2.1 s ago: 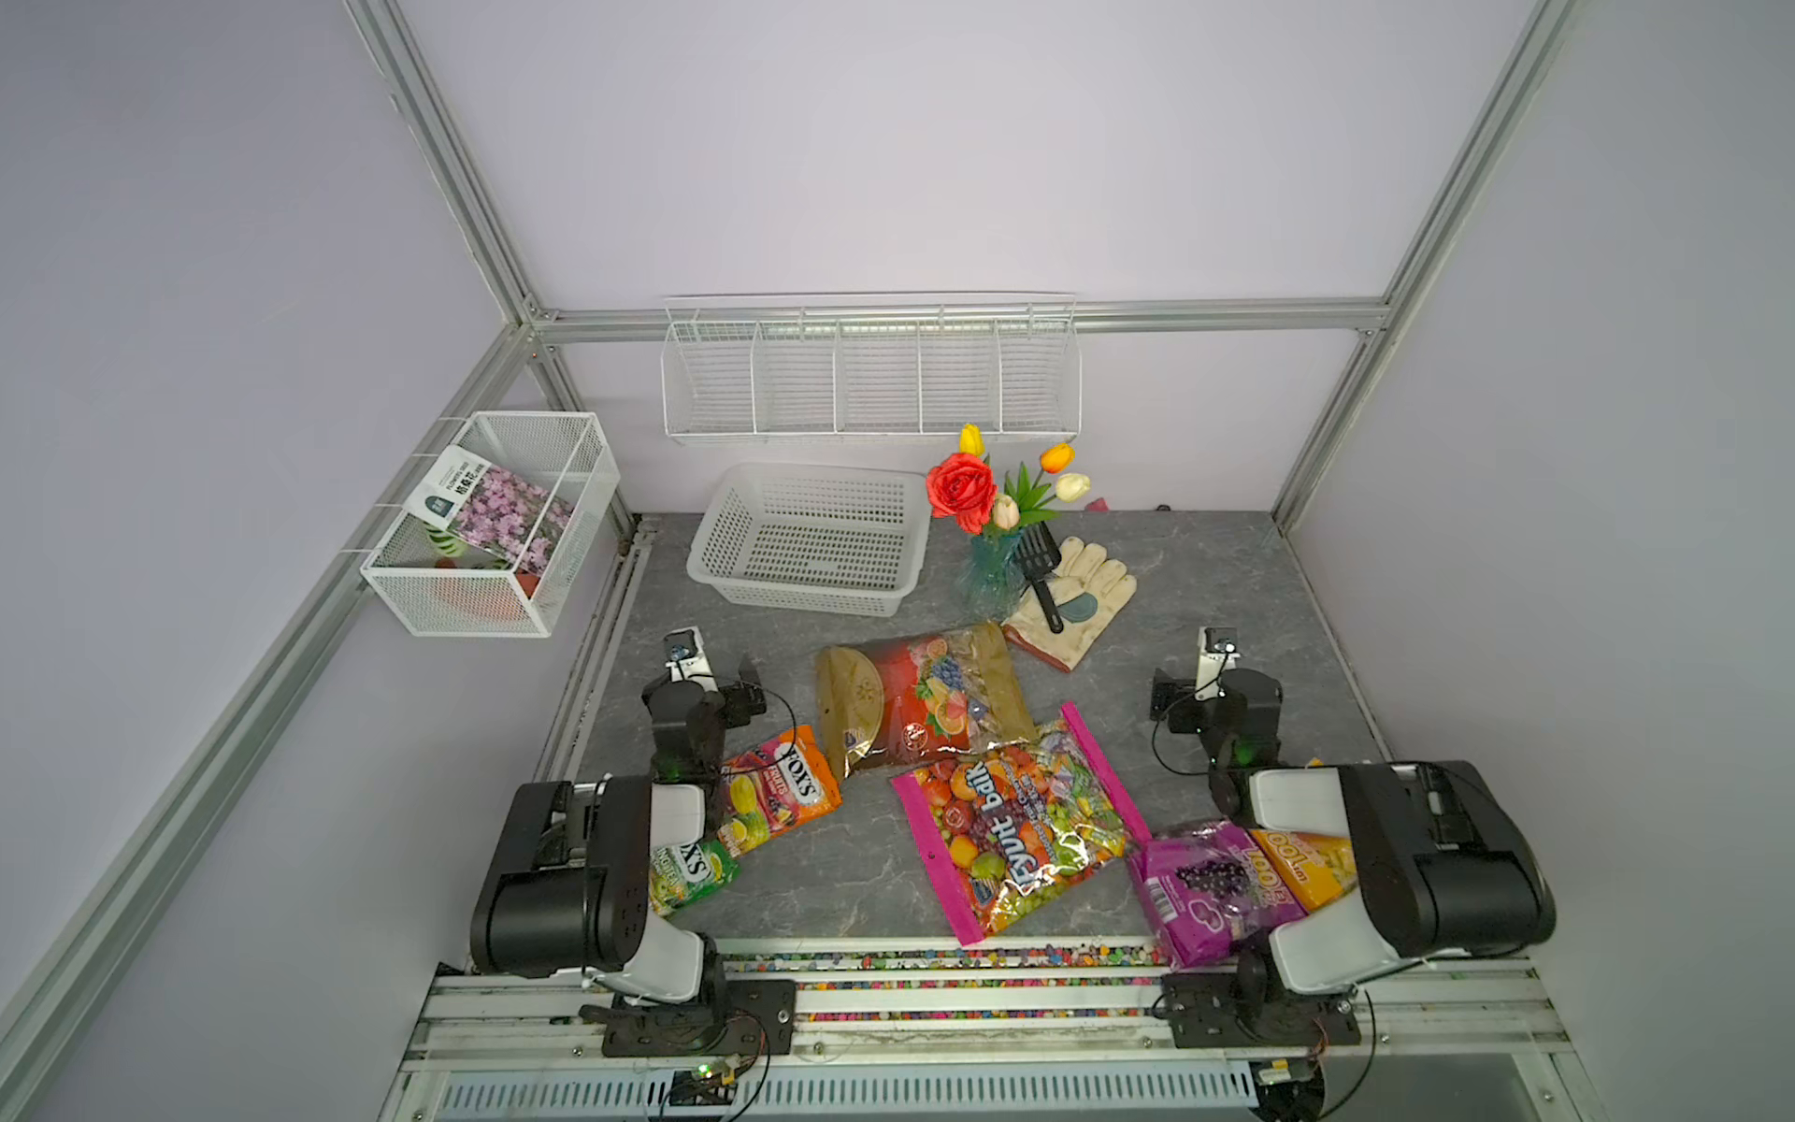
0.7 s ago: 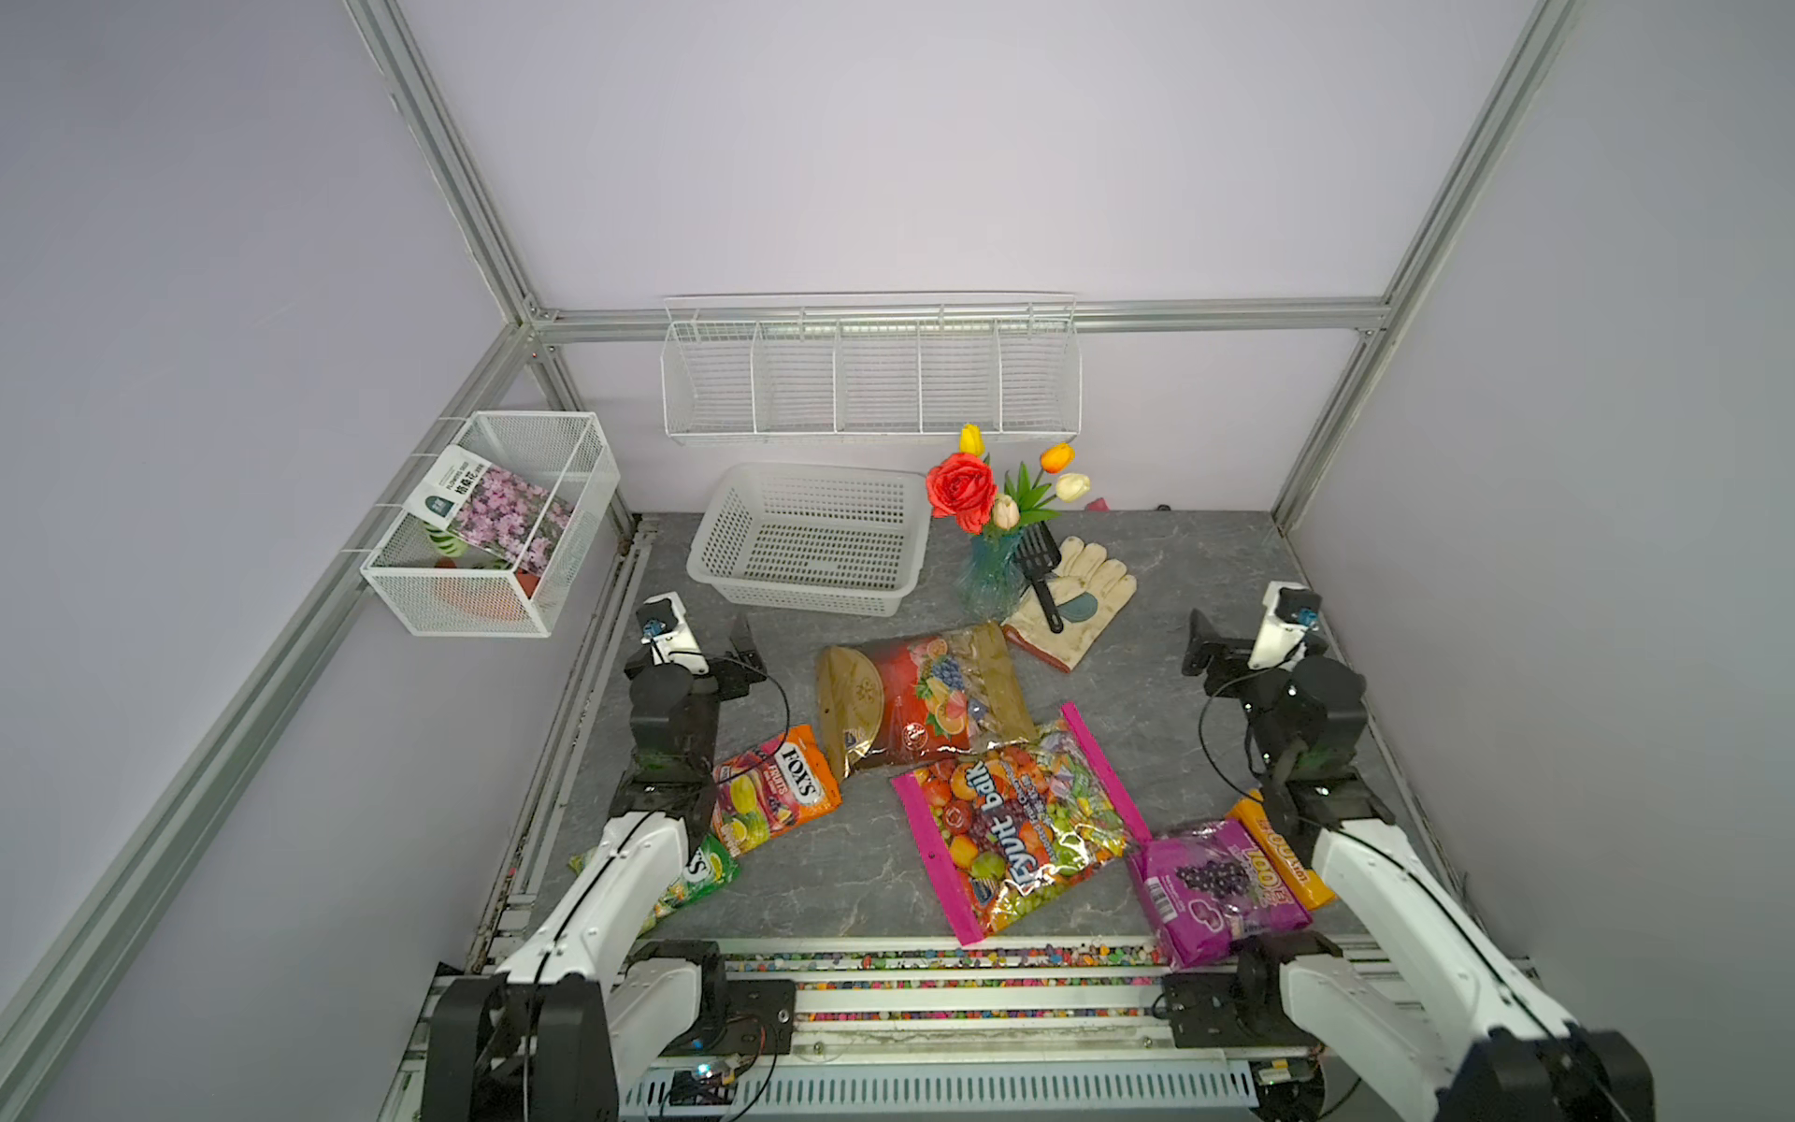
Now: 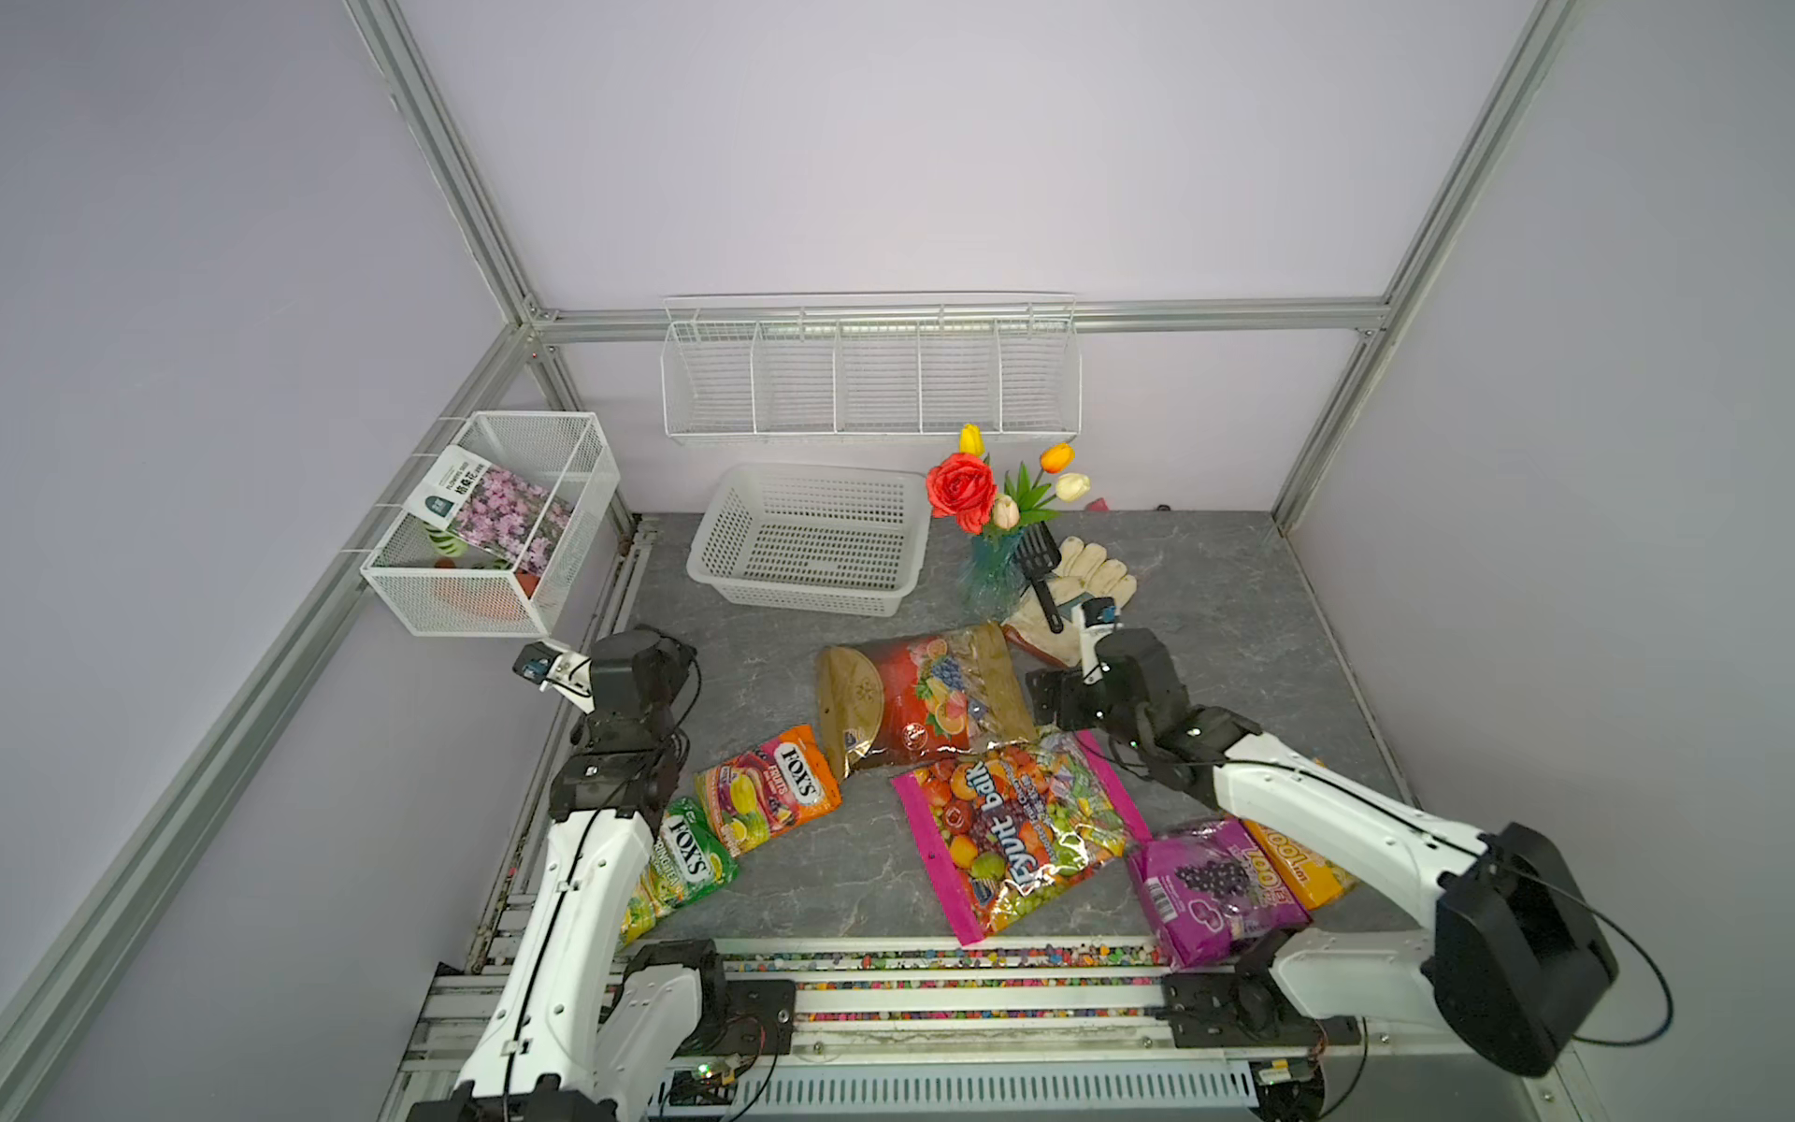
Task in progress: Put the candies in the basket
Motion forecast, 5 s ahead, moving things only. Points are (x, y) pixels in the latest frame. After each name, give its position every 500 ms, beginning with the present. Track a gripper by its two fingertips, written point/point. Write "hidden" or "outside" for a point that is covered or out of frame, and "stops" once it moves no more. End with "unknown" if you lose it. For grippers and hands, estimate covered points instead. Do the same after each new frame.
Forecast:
white plastic basket: (811, 539) (811, 539) (810, 539) (802, 544) (765, 575) (762, 576) (760, 578) (771, 579) (788, 581) (850, 597) (858, 628)
gold and red candy bag: (923, 698) (923, 698) (923, 698) (923, 698) (923, 698) (922, 699) (920, 701) (948, 702) (996, 707) (1043, 693) (1052, 679)
robot's left gripper: (609, 701)/(650, 632) (702, 665)/(736, 603) (735, 606)/(766, 559) (734, 657)/(760, 620) (713, 700)/(744, 662) (707, 705)/(743, 666) (702, 707)/(741, 667) (698, 698)/(741, 660) (704, 676)/(752, 643) (739, 673)/(782, 654) (749, 709)/(793, 688)
robot's right gripper: (1027, 678)/(1084, 671) (938, 692)/(994, 671) (952, 697)/(1008, 674) (962, 693)/(1018, 669) (999, 707)/(1047, 697) (1002, 695)/(1036, 694) (990, 699)/(991, 699) (961, 679)/(961, 679) (997, 660)/(998, 660) (1043, 644)/(1043, 644) (1058, 628)/(1059, 628)

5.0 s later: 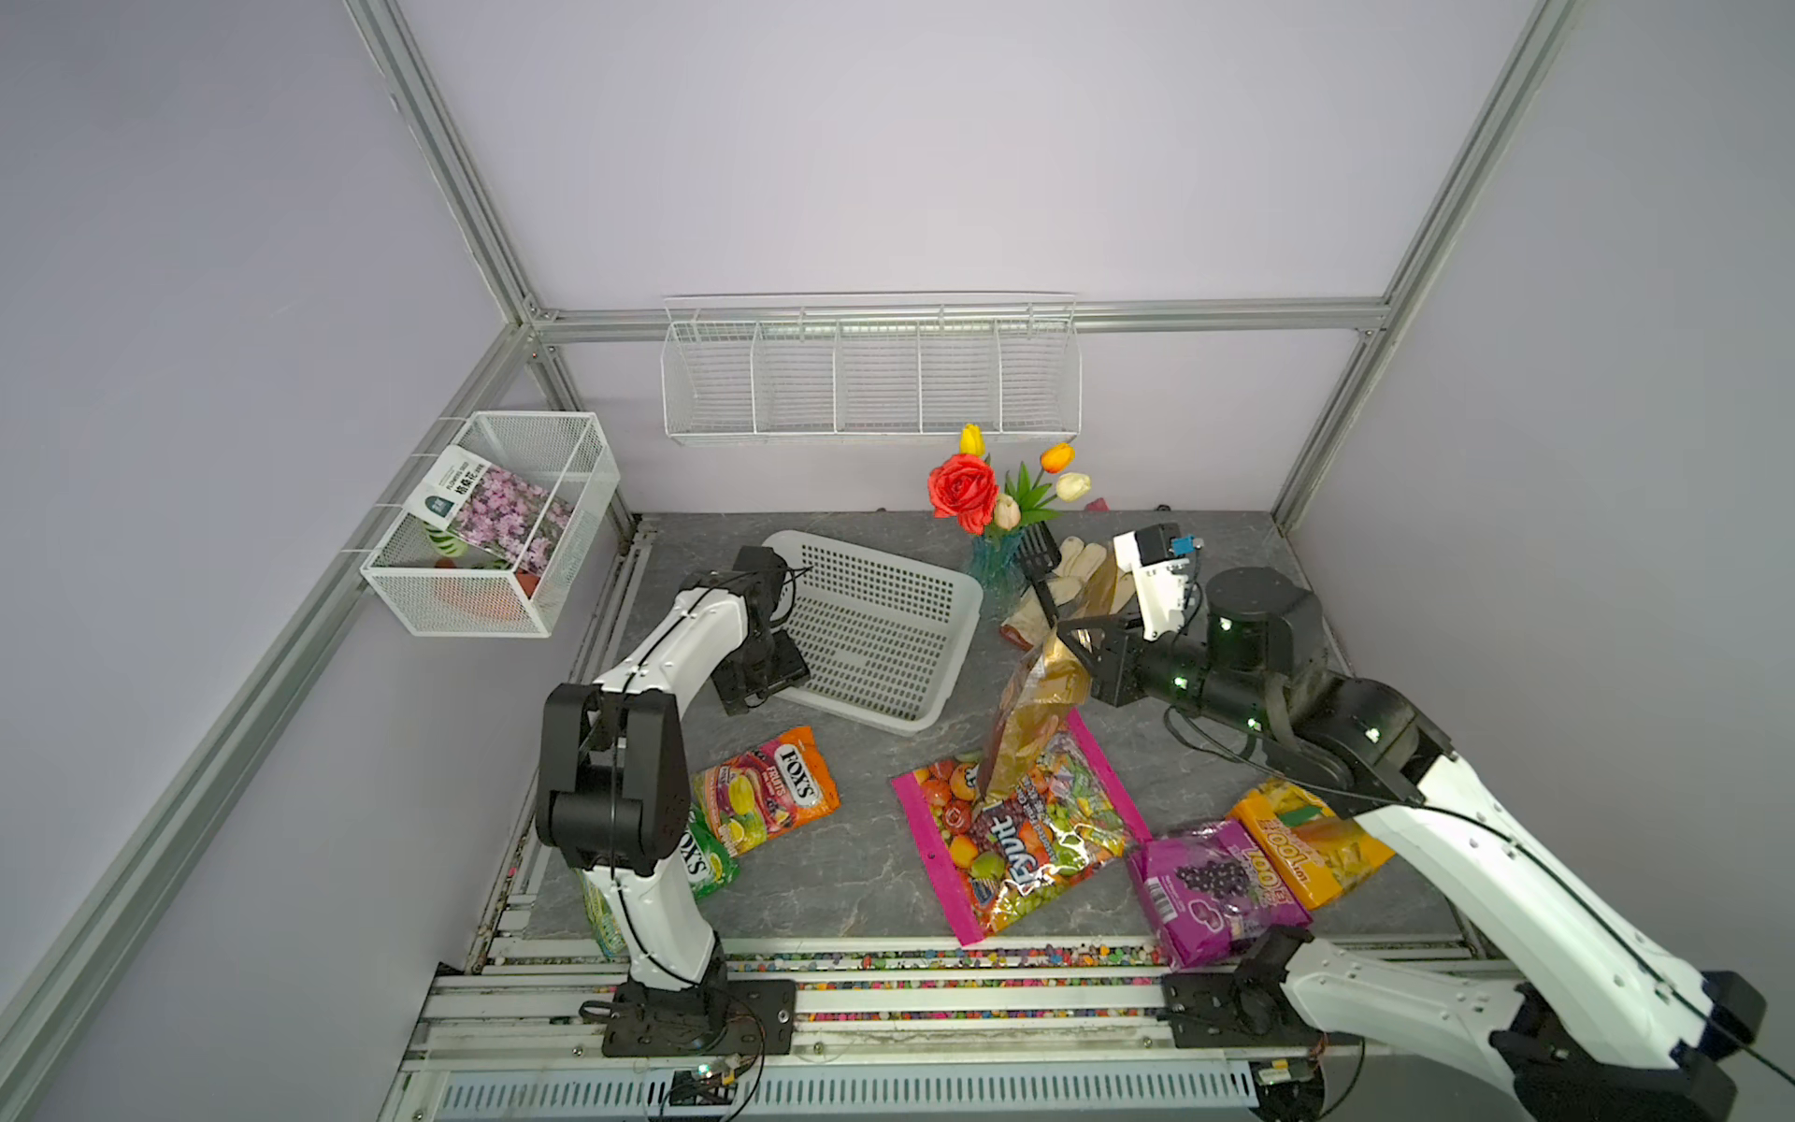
white plastic basket: (858, 628) (853, 642) (846, 652) stops
gold and red candy bag: (1052, 679) (969, 696) (885, 695) (807, 664) (775, 644) (768, 631) (777, 609) (783, 593) (775, 620) (802, 645) (847, 682)
robot's left gripper: (749, 709)/(793, 688) (770, 741)/(816, 718) (751, 747)/(802, 716) (660, 708)/(720, 649) (642, 678)/(700, 620) (637, 672)/(695, 614) (664, 702)/(714, 643) (669, 704)/(716, 645) (646, 702)/(694, 639) (667, 675)/(716, 619) (737, 649)/(779, 608)
robot's right gripper: (1058, 628)/(1059, 628) (996, 631)/(996, 630) (879, 632)/(880, 632) (808, 576)/(809, 576) (765, 564)/(765, 564) (765, 542)/(766, 541) (756, 522)/(757, 522) (774, 518)/(775, 518) (745, 545)/(746, 545) (806, 605)/(807, 605) (896, 667)/(896, 667)

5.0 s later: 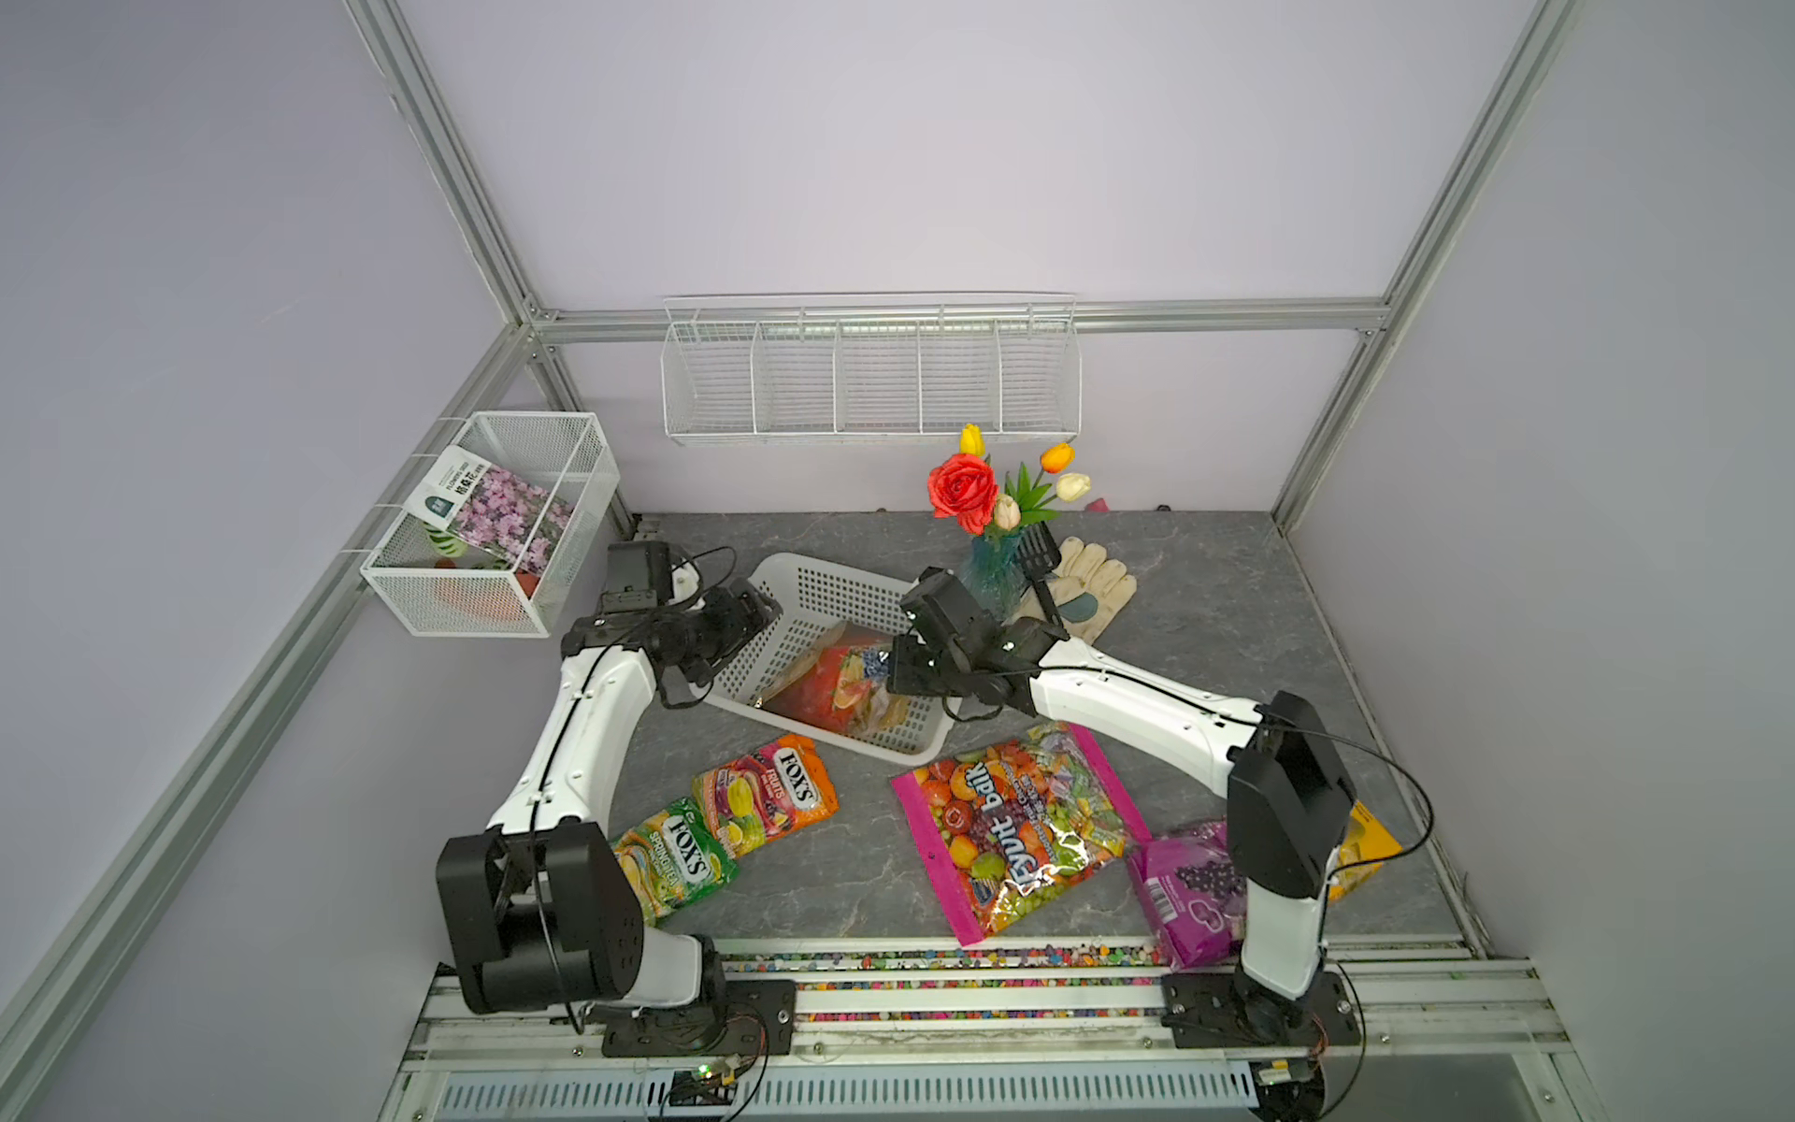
white plastic basket: (836, 656) (836, 655) (834, 652) (820, 647) (802, 640) (807, 646) (814, 652) (824, 655) (855, 661) (887, 661) (900, 659)
gold and red candy bag: (847, 682) (852, 683) (851, 682) (831, 674) (804, 663) (807, 655) (825, 650) (848, 658) (917, 677) (970, 689) (981, 688)
robot's left gripper: (737, 649)/(779, 608) (754, 645)/(798, 610) (711, 646)/(764, 609) (710, 659)/(758, 627) (724, 669)/(766, 640) (730, 650)/(776, 615) (736, 623)/(788, 603) (718, 613)/(770, 596) (698, 630)/(753, 606) (737, 675)/(780, 655) (740, 640)/(786, 620)
robot's right gripper: (896, 667)/(896, 667) (894, 689)/(895, 689) (881, 690)/(882, 690) (855, 684)/(856, 684) (819, 672)/(820, 671) (814, 605)/(814, 605) (799, 588)/(800, 588) (838, 616)/(838, 616) (951, 656)/(951, 656) (1020, 648)/(1021, 648) (1010, 626)/(1011, 626)

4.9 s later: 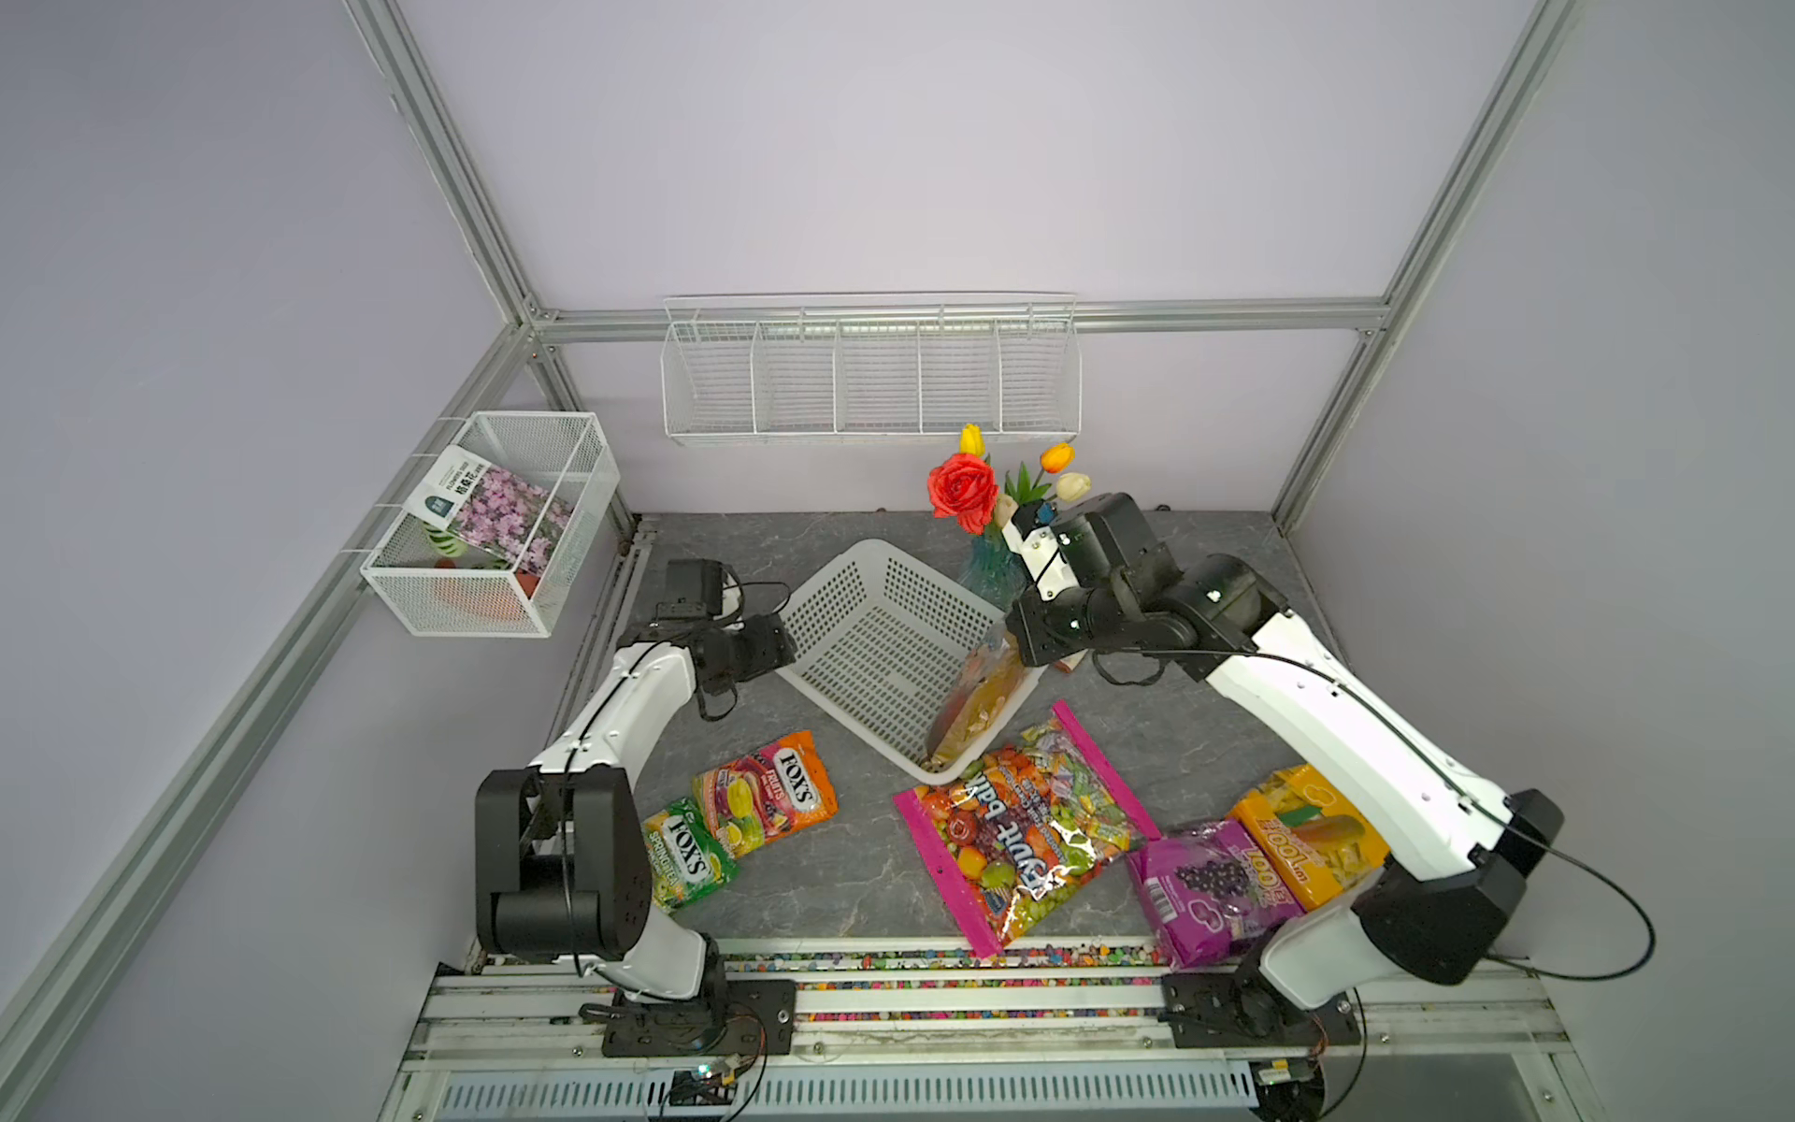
gold and red candy bag: (982, 687) (979, 690) (990, 682) (951, 666) (880, 653) (836, 639) (816, 629) (806, 636) (800, 630) (808, 640) (842, 647)
robot's left gripper: (749, 666)/(794, 645) (762, 617)/(797, 610) (761, 656)/(782, 653) (750, 714)/(772, 704) (763, 733)/(785, 718) (772, 742)/(794, 724) (775, 741)/(801, 719) (766, 743)/(799, 710) (734, 746)/(780, 694) (698, 729)/(748, 675) (717, 675)/(767, 634)
robot's right gripper: (1009, 623)/(1010, 623) (1006, 628)/(1006, 628) (1001, 628)/(1002, 628) (957, 636)/(958, 636) (836, 623)/(836, 622) (815, 589)/(816, 589) (797, 575)/(798, 575) (775, 582)/(776, 582) (775, 567)/(776, 567) (784, 574)/(784, 574) (849, 606)/(849, 606)

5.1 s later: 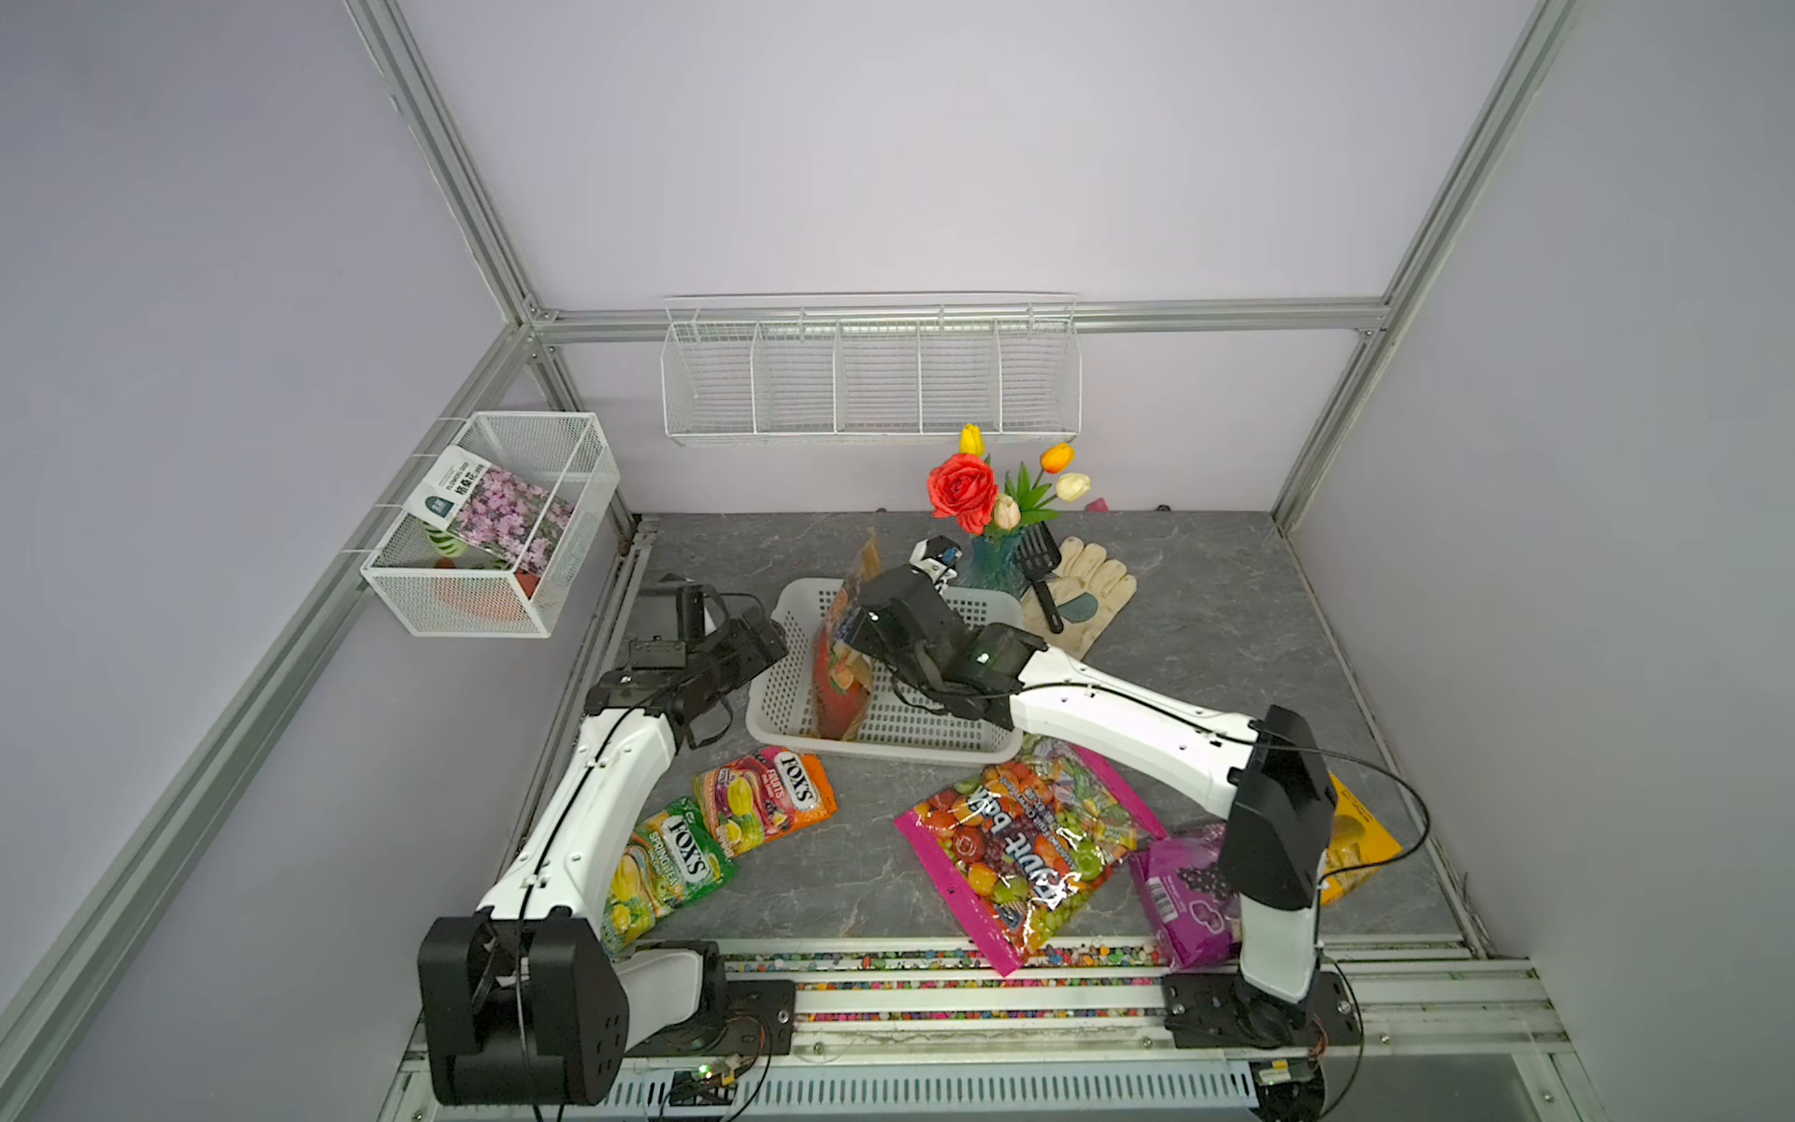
gold and red candy bag: (850, 648) (914, 687) (912, 693) (887, 692) (874, 690) (885, 691) stops
robot's left gripper: (729, 668)/(781, 631) (761, 648)/(813, 618) (760, 671)/(811, 639) (764, 676)/(812, 646) (764, 677)/(811, 647) (747, 664)/(798, 633) (739, 660)/(792, 630) (752, 655)/(806, 631) (794, 641)/(849, 628) (781, 677)/(839, 657) (713, 706)/(764, 661)
robot's right gripper: (870, 611)/(871, 611) (967, 676)/(967, 676) (946, 686)/(947, 686) (896, 695)/(897, 695) (888, 696)/(890, 696) (957, 704)/(975, 702) (932, 687)/(949, 681) (929, 732)/(932, 730) (963, 715)/(969, 713) (947, 804)/(974, 772) (914, 869)/(942, 821)

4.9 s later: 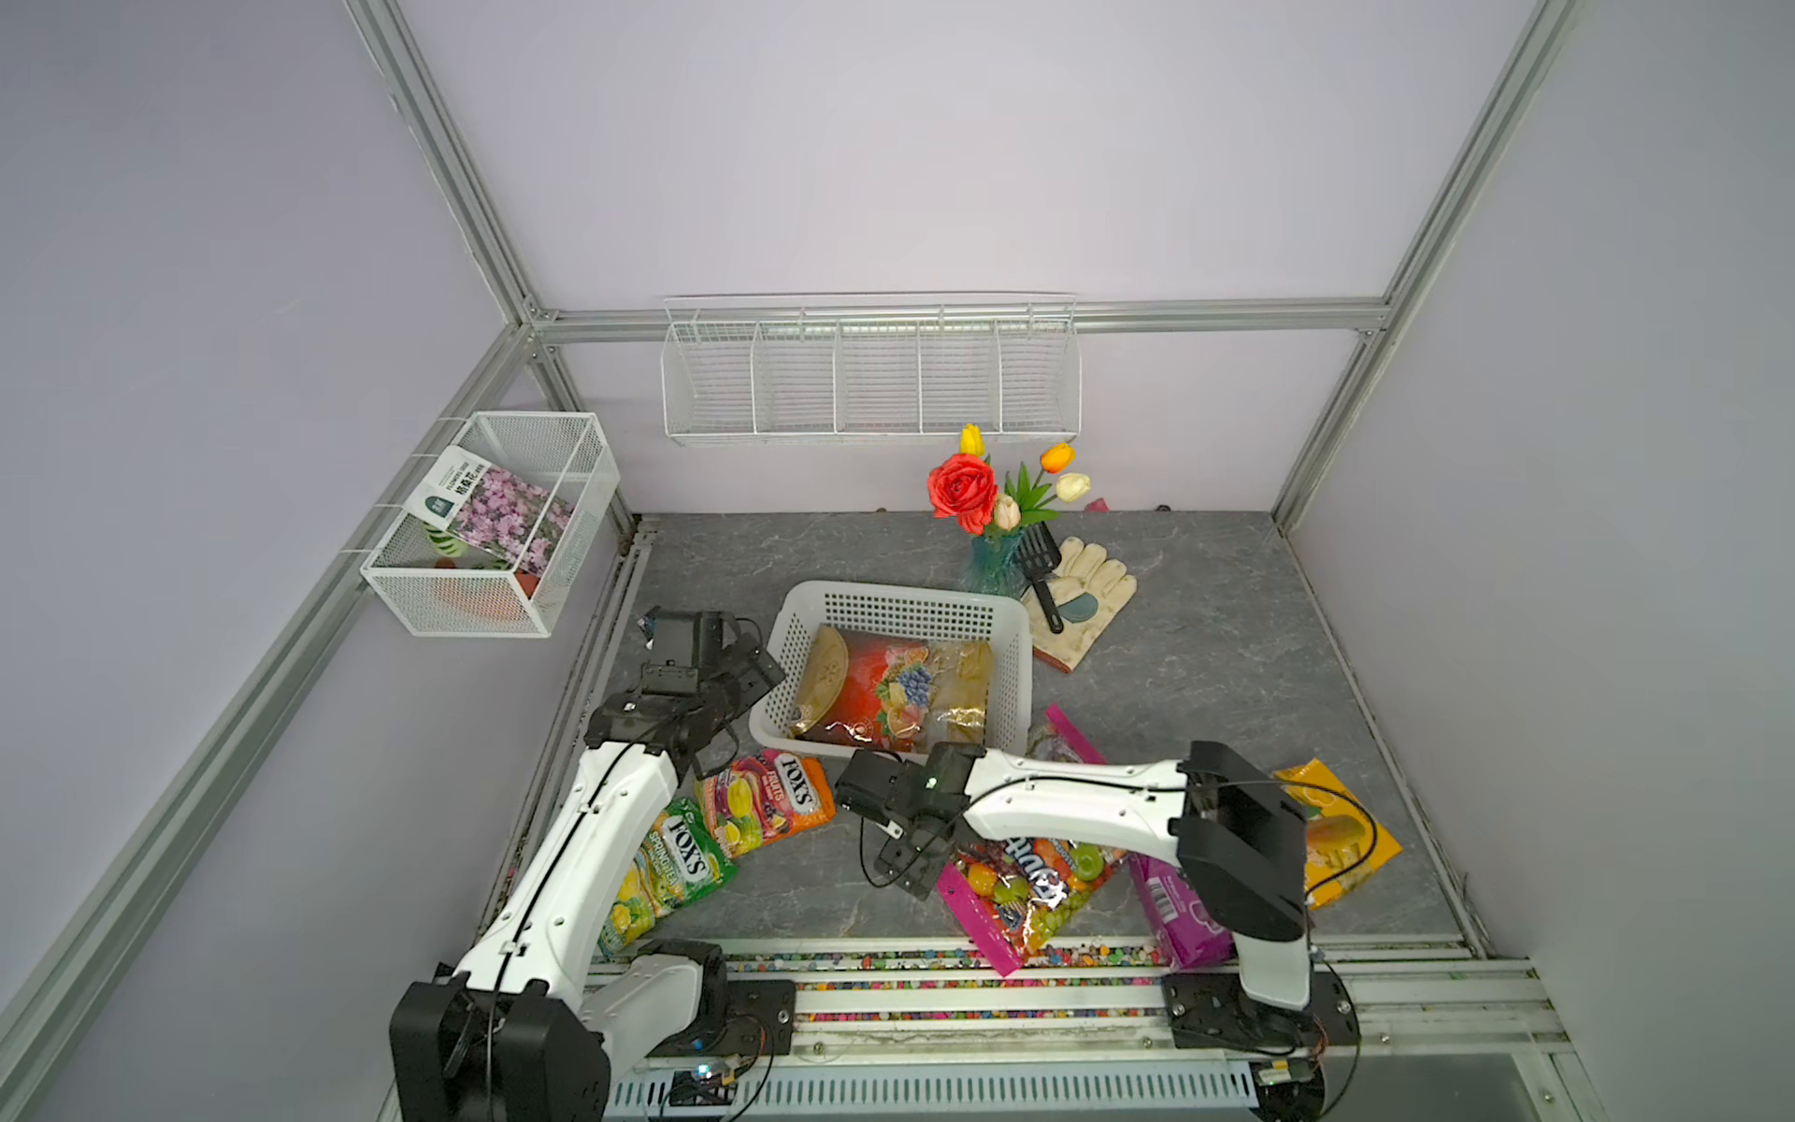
pink fruit ball candy bag: (1032, 839) (1038, 836) (1055, 830) (1119, 755) (1150, 704) (1055, 698) (1051, 670) (1046, 670) (1042, 668) (1033, 656) (980, 644)
robot's left gripper: (715, 704)/(767, 659) (705, 712)/(756, 665) (733, 689)/(786, 652) (790, 630)/(849, 612) (857, 618)/(917, 619) (861, 617)/(919, 620) (951, 636)/(1006, 668) (980, 644)/(1027, 657) (1030, 632)/(1032, 632) (1021, 615)/(1022, 615) (947, 600)/(949, 599)
robot's right gripper: (906, 872)/(937, 818) (933, 845)/(937, 838) (963, 811)/(964, 810) (1095, 700)/(1096, 700) (1157, 638)/(1158, 638) (1055, 606)/(1055, 606) (1025, 582)/(1026, 583) (1021, 579)/(1022, 579) (1019, 577)/(1020, 578) (1034, 551)/(1071, 564) (1015, 638)/(1058, 635)

